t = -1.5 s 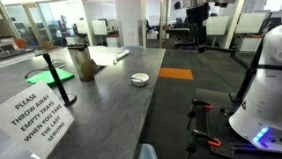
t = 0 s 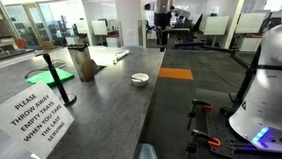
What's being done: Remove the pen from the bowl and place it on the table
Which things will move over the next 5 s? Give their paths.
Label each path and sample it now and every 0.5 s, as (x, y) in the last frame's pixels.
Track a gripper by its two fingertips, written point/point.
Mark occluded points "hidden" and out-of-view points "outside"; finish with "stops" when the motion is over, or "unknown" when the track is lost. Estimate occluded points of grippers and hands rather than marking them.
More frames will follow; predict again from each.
blue pen: (137, 79) (137, 79) (137, 79) (137, 79) (137, 79) (137, 79) (137, 79) (137, 79) (135, 79) (130, 77) (124, 75)
gripper: (157, 45)/(161, 51) (143, 51)/(150, 56) (141, 50)/(147, 55) (138, 55)/(145, 60) (136, 65)/(143, 69) (134, 69)/(140, 73) (136, 73)/(139, 76) (136, 76)/(139, 79) (136, 80)/(139, 82) (135, 78)/(135, 79) (127, 73)/(128, 74)

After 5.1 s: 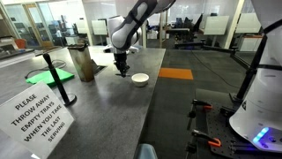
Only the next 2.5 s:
blue pen: (123, 75) (116, 85) (115, 91) (113, 97) stops
gripper: (123, 76)/(124, 76) (116, 86)/(117, 86) (116, 90)/(117, 91) (109, 91)/(113, 91) (111, 83)/(122, 85) (116, 65)/(126, 68)

